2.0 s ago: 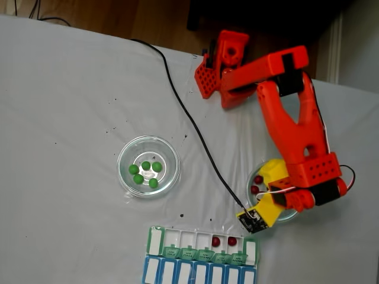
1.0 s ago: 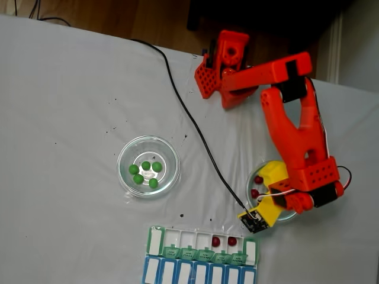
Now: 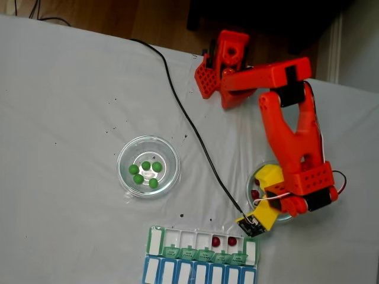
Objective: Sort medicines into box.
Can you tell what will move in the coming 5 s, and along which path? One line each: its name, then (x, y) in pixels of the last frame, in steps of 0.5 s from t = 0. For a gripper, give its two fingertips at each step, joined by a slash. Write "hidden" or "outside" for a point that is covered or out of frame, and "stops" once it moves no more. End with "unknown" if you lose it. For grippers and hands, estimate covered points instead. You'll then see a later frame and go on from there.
red pill: (258, 181) hidden hidden hidden hidden hidden hidden hidden (259, 218) hidden hidden
robot gripper: (257, 176)/(262, 189) (256, 178)/(262, 189) (257, 180)/(262, 189) (256, 180)/(262, 189) (256, 179)/(261, 188) (256, 179)/(261, 188) (263, 183)/(267, 192) (268, 202)/(272, 212) (240, 220)/(242, 231) (213, 235)/(212, 245) (207, 238)/(206, 248)

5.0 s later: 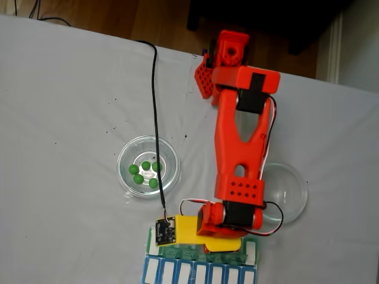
robot gripper: (207, 238)/(206, 248) (202, 237)/(201, 247) (197, 235)/(196, 245) (200, 236)/(199, 246) (202, 240)/(201, 251) (202, 241)/(202, 256) (208, 236)/(209, 258) (230, 217)/(232, 234) (253, 198)/(255, 210) (263, 191)/(267, 201) (264, 191)/(270, 202)

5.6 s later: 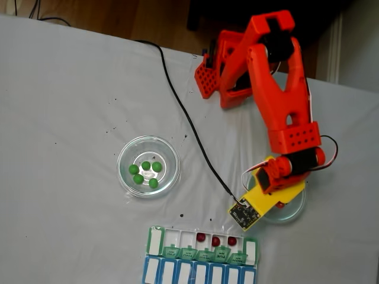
robot gripper: (266, 191)/(275, 204) (266, 193)/(277, 208) (265, 194)/(278, 214) (263, 193)/(276, 213) (261, 191)/(275, 213) (261, 192)/(276, 215) (261, 194)/(276, 215) (262, 195)/(276, 213) (262, 196)/(274, 212) (262, 196)/(273, 210) (263, 196)/(273, 207)

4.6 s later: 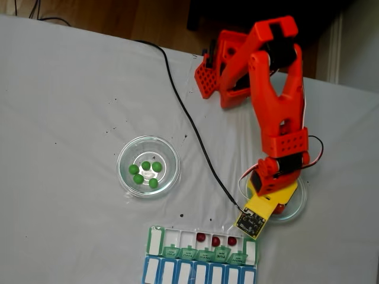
red pill: hidden hidden hidden hidden (259, 214) (239, 220) hidden hidden hidden hidden hidden
robot gripper: (262, 196)/(273, 209) (264, 196)/(272, 206) (268, 187)/(276, 196) (267, 188)/(274, 198) (258, 204)/(263, 217) (237, 214)/(239, 227) (215, 221)/(215, 233) (193, 228)/(192, 239) (185, 232)/(183, 242) stops

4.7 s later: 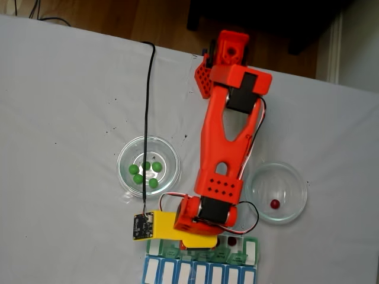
robot gripper: (184, 234)/(182, 244) (185, 234)/(183, 244) (185, 234)/(184, 244) (187, 233)/(185, 243) (188, 232)/(187, 242) (187, 235)/(186, 250) (187, 237)/(186, 257) (187, 238)/(186, 253) (191, 238)/(190, 251) (201, 237)/(201, 248) (211, 236)/(212, 246)

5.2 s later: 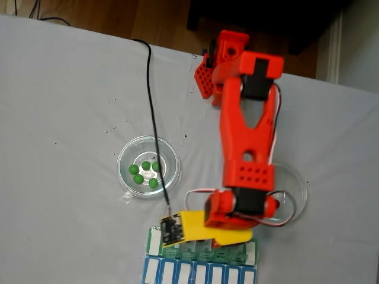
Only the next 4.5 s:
robot gripper: (216, 236)/(216, 246) (251, 216)/(255, 227) (272, 198)/(278, 210) (271, 197)/(278, 209) (272, 194)/(281, 207) (277, 193)/(286, 210) stops

